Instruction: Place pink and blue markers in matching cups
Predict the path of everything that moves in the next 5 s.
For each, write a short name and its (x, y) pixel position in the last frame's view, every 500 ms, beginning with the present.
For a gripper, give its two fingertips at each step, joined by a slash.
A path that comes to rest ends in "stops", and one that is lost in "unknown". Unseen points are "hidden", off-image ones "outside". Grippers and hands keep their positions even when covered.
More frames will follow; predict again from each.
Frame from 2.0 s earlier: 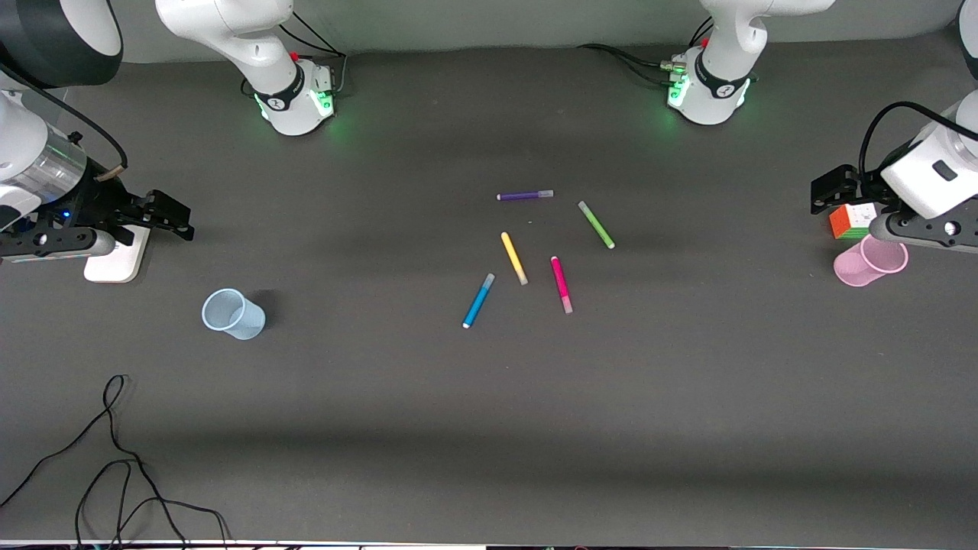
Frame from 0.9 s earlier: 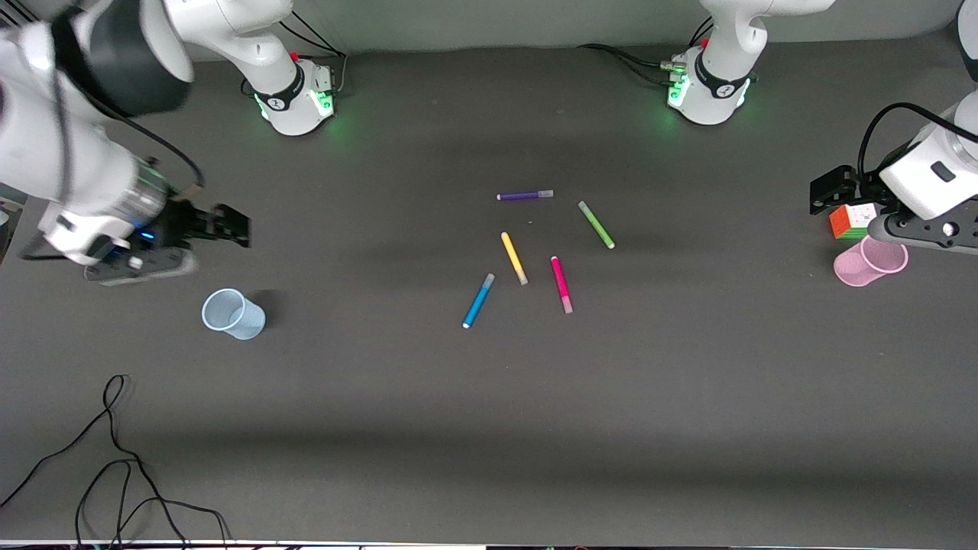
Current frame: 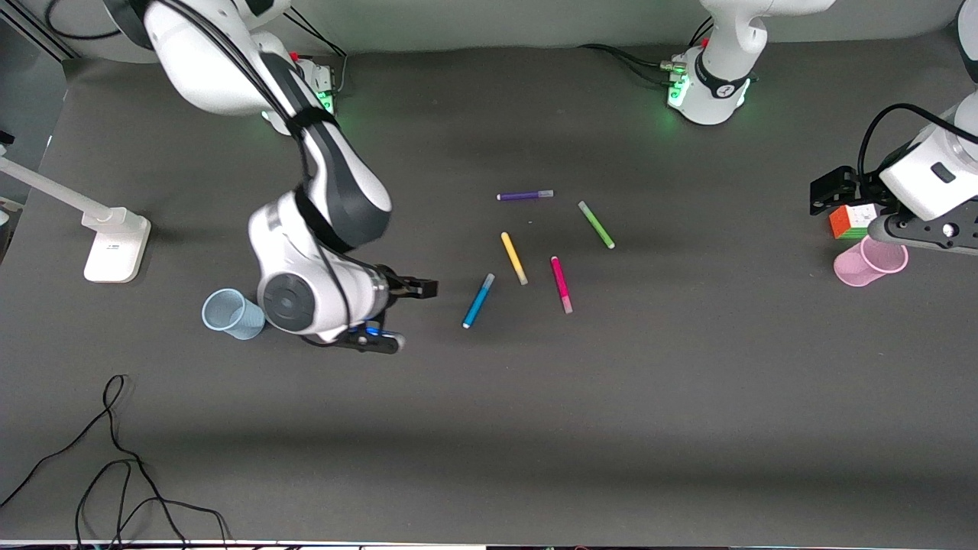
blue marker: (478, 301) (478, 301) (478, 301) (474, 298) (470, 295) (459, 292) (396, 292) (301, 278) (263, 281) (226, 287) (204, 310)
robot's left gripper: (814, 211)/(880, 219) (815, 211)/(880, 219) (816, 212)/(882, 221) (816, 212)/(882, 221) (799, 210)/(860, 219) (735, 253)/(789, 261) (633, 280)/(682, 281) (558, 297)/(599, 296) (549, 294)/(585, 292) (559, 288)/(589, 286) (568, 289)/(575, 288)
robot's right gripper: (383, 280)/(427, 284) (433, 287)/(472, 298) (445, 304)/(479, 315) (452, 308)/(478, 316) (463, 313)/(470, 315) (450, 309)/(457, 311) (387, 312)/(395, 314) (282, 294)/(292, 295) (240, 289)/(250, 290) (225, 296)/(235, 296) (167, 323)/(177, 322)

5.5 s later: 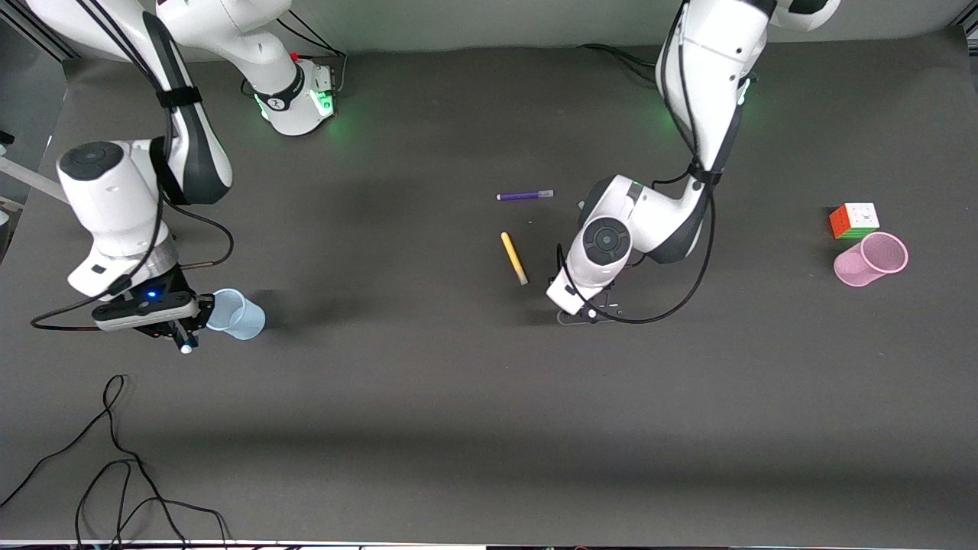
blue marker: (185, 332) (206, 324) (224, 319) (232, 317) stops
pink marker: hidden hidden hidden (824, 231) (906, 241) (927, 243) (900, 254) (879, 257) (872, 258) stops
robot's left gripper: (570, 291)/(577, 291) (610, 277)/(619, 276) (721, 236)/(731, 237) (815, 229)/(826, 233) (905, 238)/(914, 246) (911, 246)/(916, 255) (895, 254)/(898, 262) (878, 246)/(879, 254) (868, 238)/(870, 246) (864, 233)/(870, 259) (887, 231)/(901, 277)
robot's right gripper: (183, 346)/(193, 344) (202, 336)/(211, 335) (204, 332)/(222, 329) (186, 329)/(235, 322) (176, 300)/(227, 293) (147, 247)/(201, 239) (116, 218)/(172, 211) (136, 216)/(194, 209) stops

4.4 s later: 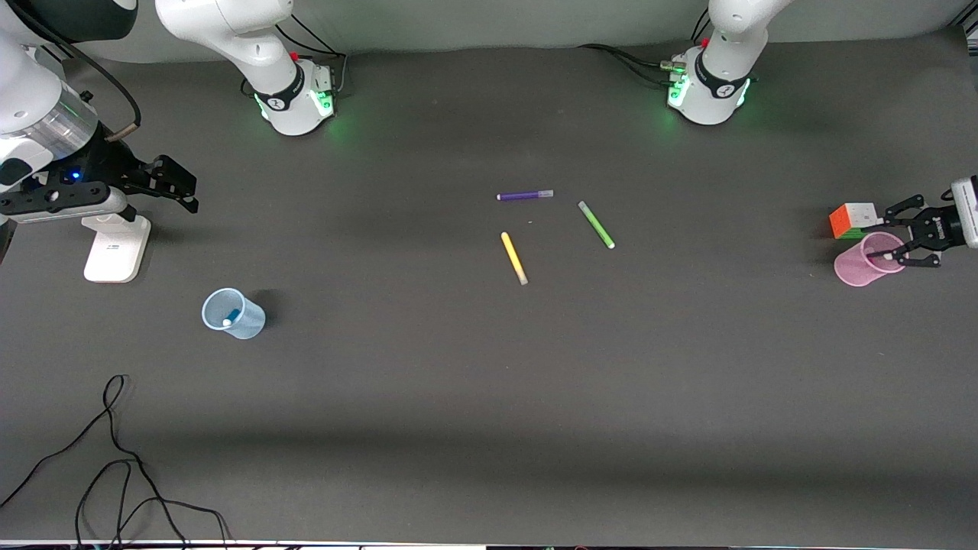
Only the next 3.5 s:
robot's left gripper: (865, 234)/(870, 256) (884, 231)/(897, 276) (879, 231)/(910, 276) (782, 230)/(842, 254) (782, 219)/(848, 229) (807, 211)/(873, 216) (798, 198)/(865, 200) (797, 199)/(863, 201)

